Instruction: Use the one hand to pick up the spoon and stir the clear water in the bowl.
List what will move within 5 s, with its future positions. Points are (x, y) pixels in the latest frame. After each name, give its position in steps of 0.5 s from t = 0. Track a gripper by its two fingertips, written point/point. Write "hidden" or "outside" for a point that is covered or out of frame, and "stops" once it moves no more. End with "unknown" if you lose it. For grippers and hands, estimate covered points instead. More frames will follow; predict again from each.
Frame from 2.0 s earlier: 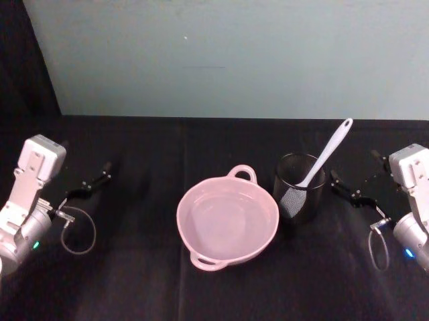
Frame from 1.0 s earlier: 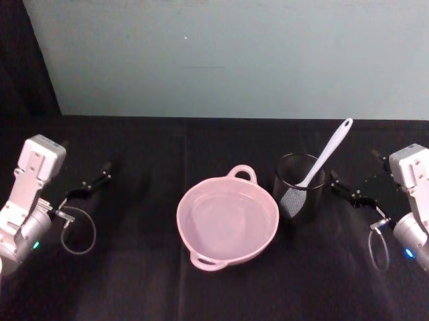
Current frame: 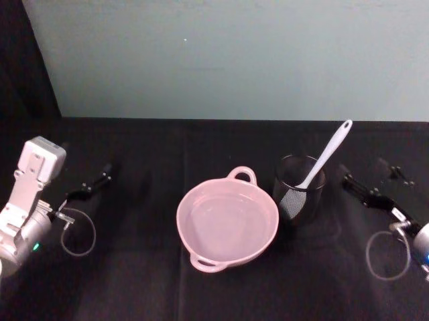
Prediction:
white silicone spatula spoon: (316, 169) (315, 169) (314, 169) (313, 165) (308, 144) (303, 124) (301, 119) (302, 119) (287, 132) (252, 162) (216, 192)
robot's right gripper: (340, 171)/(376, 164) (316, 144)/(341, 150) (315, 137)/(333, 142) (321, 137)/(328, 139) (320, 119)/(325, 118) (305, 92)/(310, 89) (301, 87)/(306, 84) (301, 87)/(306, 84) (299, 89)/(304, 86) (247, 116)/(251, 113) (211, 164)/(215, 160)

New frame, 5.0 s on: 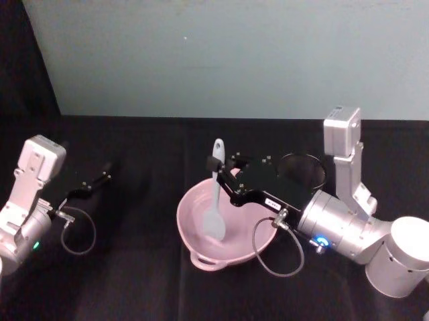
white silicone spatula spoon: (216, 192) (227, 186) (239, 180) (241, 178) (207, 193) (226, 173) (246, 169) (226, 189) (213, 186) (235, 171) (225, 184)
robot's right gripper: (211, 164)/(215, 160) (213, 152)/(217, 148) (248, 137)/(253, 134) (236, 158)/(240, 154) (202, 168)/(206, 163) (228, 142)/(232, 139) (249, 139)/(254, 136) (215, 170)/(219, 165) (203, 159)/(208, 156) (245, 136)/(250, 134) (247, 145)/(252, 142)

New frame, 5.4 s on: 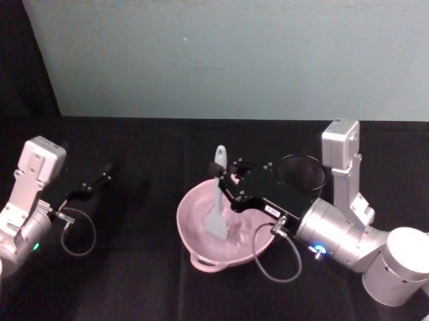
white silicone spatula spoon: (218, 194) (210, 181) (240, 166) (245, 174) (218, 185) (220, 176) (244, 164) (232, 180) (211, 186) (222, 172) (249, 163)
robot's right gripper: (214, 167)/(218, 163) (197, 157)/(201, 154) (242, 135)/(247, 132) (246, 144)/(251, 140) (207, 167)/(211, 163) (206, 152)/(210, 148) (246, 134)/(251, 131) (230, 156)/(235, 152) (205, 160)/(210, 157) (222, 144)/(226, 141) (248, 136)/(252, 133)

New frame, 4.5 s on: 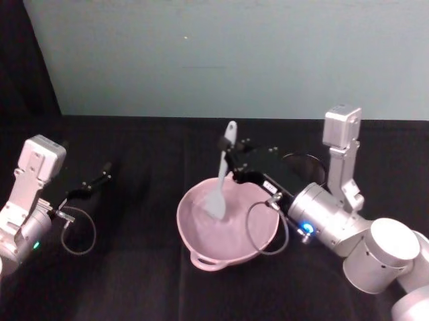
white silicone spatula spoon: (222, 172) (249, 163) (225, 189) (236, 180) (246, 171) (247, 169) (217, 190) (208, 184) (247, 144) (290, 130) (314, 129)
robot's right gripper: (222, 144)/(226, 141) (248, 136)/(252, 133) (217, 165)/(221, 161) (200, 157)/(205, 153) (242, 135)/(246, 133) (246, 141)/(251, 138) (204, 170)/(209, 165) (194, 166)/(199, 161) (255, 106)/(260, 103) (317, 84)/(322, 81) (318, 96)/(322, 94)

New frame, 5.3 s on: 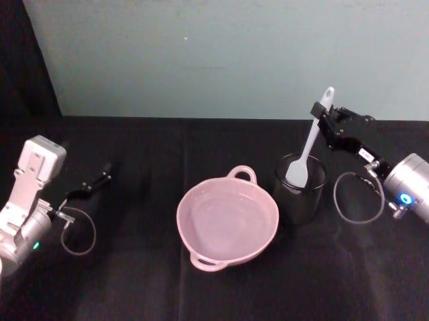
white silicone spatula spoon: (311, 141) (309, 157) (309, 164) (311, 166) (315, 168) stops
robot's right gripper: (316, 110)/(320, 108) (318, 126)/(322, 125) (320, 132)/(324, 132) (320, 135)/(323, 135) (321, 140)/(336, 140) (319, 143)/(347, 143) (343, 162)/(377, 158) (352, 172)/(391, 159) (342, 177)/(380, 163) stops

